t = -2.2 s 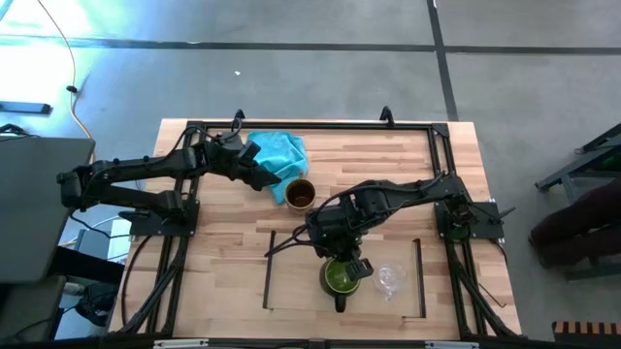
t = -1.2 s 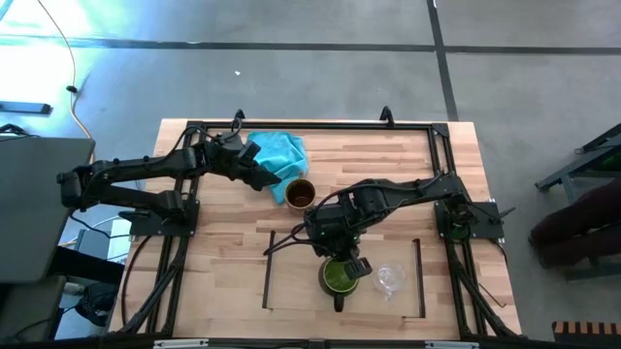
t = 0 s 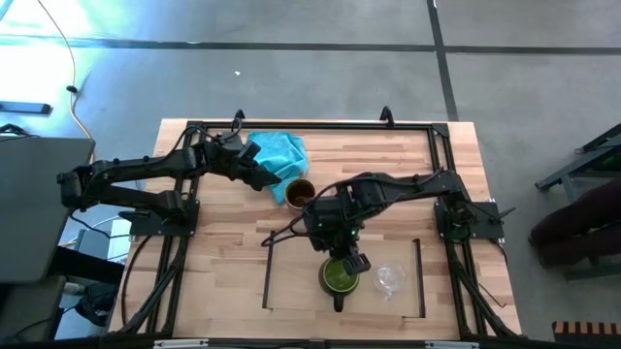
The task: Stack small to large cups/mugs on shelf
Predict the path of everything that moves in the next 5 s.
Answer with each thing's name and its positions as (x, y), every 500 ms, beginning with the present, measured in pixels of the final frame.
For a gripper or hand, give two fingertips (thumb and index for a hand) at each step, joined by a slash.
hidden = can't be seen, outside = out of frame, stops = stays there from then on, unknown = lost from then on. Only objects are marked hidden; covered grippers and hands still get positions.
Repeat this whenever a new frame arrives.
robot's right gripper: (334, 262)/(332, 258) (334, 260)/(332, 256) (333, 258)/(331, 254) (334, 260)/(332, 255) (338, 260)/(336, 255) (353, 215)/(351, 210) (388, 175)/(386, 168) (432, 149)/(430, 142) (412, 156)/(411, 149) (432, 146)/(433, 140) (431, 144)/(432, 139)

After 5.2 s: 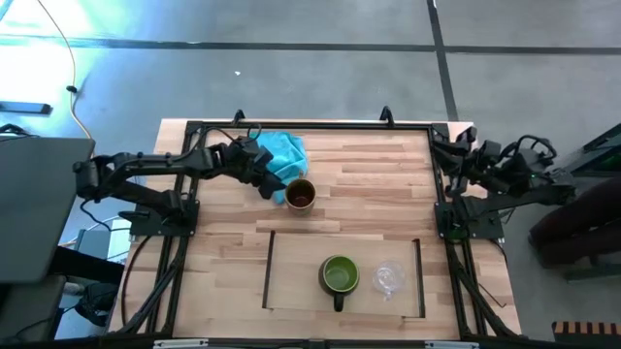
human hand: outside outside outside (206, 344)/(223, 332) (220, 343)/(236, 330) (233, 342)/(249, 329) (237, 341)/(254, 329) (234, 342)/(250, 329) outside outside outside
robot's left gripper: (282, 182)/(286, 188) (290, 168)/(291, 179) (292, 156)/(289, 169) (296, 156)/(287, 165) (299, 164)/(289, 171) (305, 171)/(294, 177) (307, 173)/(296, 179) (306, 173)/(297, 179) (300, 175)/(298, 177) (294, 178)/(291, 181) (292, 179)/(290, 182)
robot's right gripper: (429, 146)/(430, 142) (421, 153)/(421, 149) (418, 154)/(419, 151) (413, 161)/(414, 158) stops

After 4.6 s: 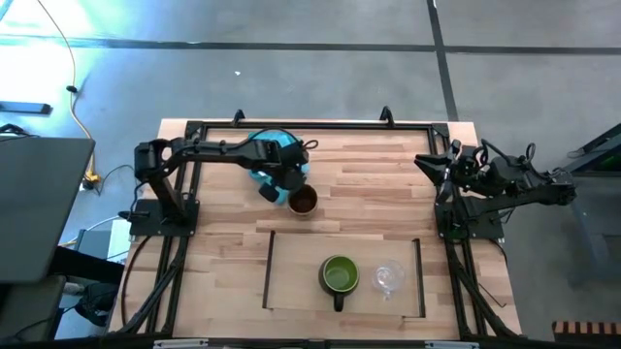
robot's left gripper: (295, 178)/(292, 181) (289, 180)/(287, 183) (285, 186)/(284, 190) (286, 198)/(286, 201) (287, 193)/(288, 197) (283, 197)/(283, 201) (283, 195)/(282, 199) (274, 196)/(274, 200) (282, 183)/(280, 187) (300, 175)/(298, 179) (311, 183)/(308, 187)

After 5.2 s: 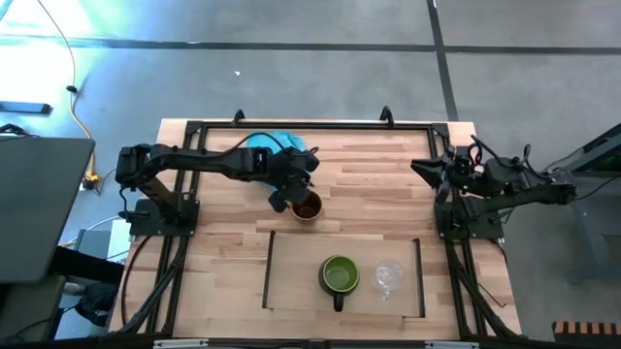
robot's left gripper: (313, 187)/(311, 190) (317, 192)/(314, 195) (328, 182)/(326, 186) (316, 179)/(314, 183) (307, 178)/(305, 182) (311, 185)/(310, 189) (311, 186)/(310, 190) (309, 188)/(308, 192) (310, 192)/(309, 195) (299, 182)/(299, 184) (301, 180)/(302, 180)
robot's right gripper: (410, 165)/(411, 162) (406, 166)/(407, 163) (406, 169)/(407, 166) (405, 172)/(406, 170) (406, 170)/(406, 167) (400, 177)/(400, 174) (397, 181)/(397, 178) (396, 183)/(396, 180) stops

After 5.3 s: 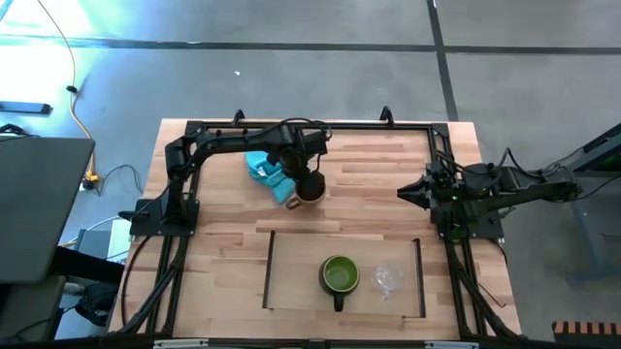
robot's left gripper: (299, 181)/(300, 181) (300, 183)/(304, 185) (298, 178)/(306, 186) (302, 174)/(304, 185) (314, 173)/(312, 185) (317, 175)/(314, 182) (317, 178)/(315, 184) (312, 180)/(312, 181) (306, 177)/(307, 177) (302, 172)/(302, 173) (297, 175)/(297, 176)

